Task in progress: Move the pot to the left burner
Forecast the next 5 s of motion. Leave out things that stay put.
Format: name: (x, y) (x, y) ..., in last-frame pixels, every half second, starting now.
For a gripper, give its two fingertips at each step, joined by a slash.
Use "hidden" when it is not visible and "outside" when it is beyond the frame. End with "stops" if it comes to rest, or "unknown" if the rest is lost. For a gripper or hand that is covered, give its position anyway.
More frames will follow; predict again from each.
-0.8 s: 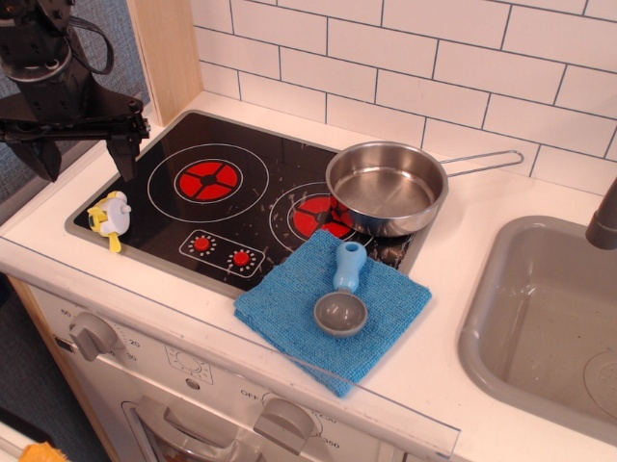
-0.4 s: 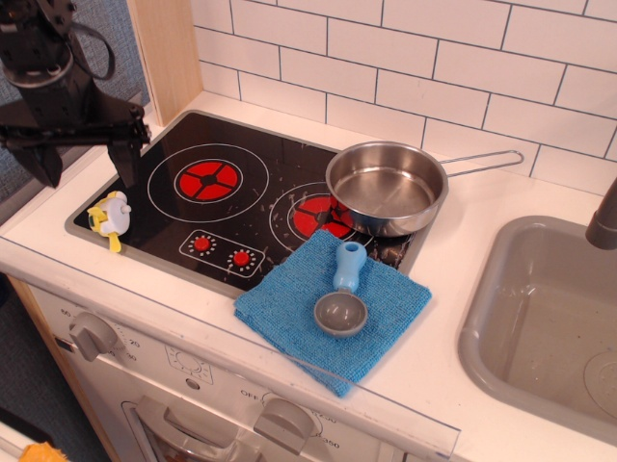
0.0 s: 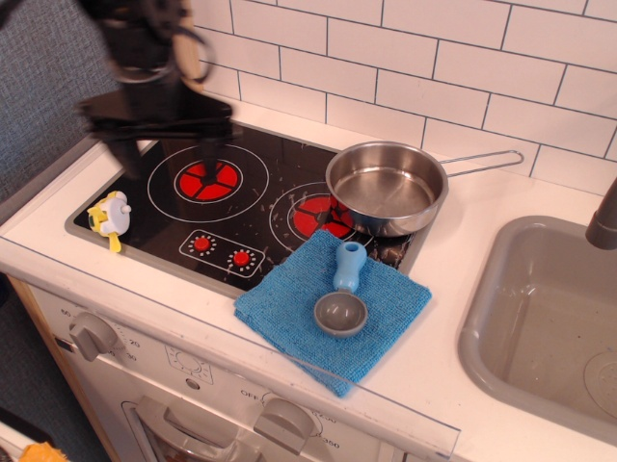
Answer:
silver pot with wire handle: (389, 188) (389, 188) (389, 188) (390, 187) (375, 180) (330, 164) (284, 148) (167, 124) (136, 141) (153, 153) (166, 153)
black robot gripper: (133, 176)/(210, 174) (222, 170)/(294, 171) (290, 175)/(345, 177) (320, 193)/(347, 194) (310, 189)/(325, 189) (268, 173)/(281, 172) (226, 158)/(237, 156) (108, 137)/(121, 134) (82, 155)/(94, 151) (100, 168)/(113, 165) (103, 172)/(138, 168)

